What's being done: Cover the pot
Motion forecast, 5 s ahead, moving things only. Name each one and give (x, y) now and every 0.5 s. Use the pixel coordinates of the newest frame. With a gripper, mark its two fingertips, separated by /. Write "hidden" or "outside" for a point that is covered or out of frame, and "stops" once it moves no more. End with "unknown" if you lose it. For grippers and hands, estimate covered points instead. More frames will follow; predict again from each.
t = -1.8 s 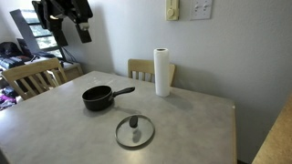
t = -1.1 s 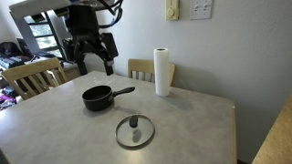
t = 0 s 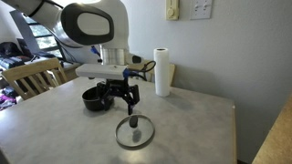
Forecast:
glass lid with black knob: (135, 130) (135, 130) (135, 130) (135, 130) (135, 130) (135, 129) (136, 126) (137, 122) (138, 114) (136, 100) (128, 92)
gripper: (131, 114)/(109, 111) (138, 109)/(118, 106) (144, 112)/(125, 108) (143, 116)/(123, 113) (142, 120)/(123, 119) (142, 125)/(127, 124) (138, 125)/(130, 124) (139, 123)/(131, 122) (142, 108)/(134, 108) (140, 94)/(132, 94) (131, 86)/(124, 87)

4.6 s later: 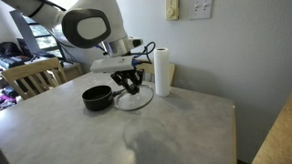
glass lid with black knob: (135, 97) (126, 90) (119, 87) (105, 84) (100, 86) (98, 87) (97, 88) (98, 88) (99, 88) stops
gripper: (138, 92)/(130, 92) (129, 85)/(122, 86) (122, 81)/(115, 82) (107, 79)/(101, 80) (103, 81)/(97, 81) (101, 83)/(96, 82) (100, 84)/(95, 83) (100, 85)/(95, 84) (100, 85)/(95, 84) (102, 88)/(98, 87) (103, 89)/(97, 87)

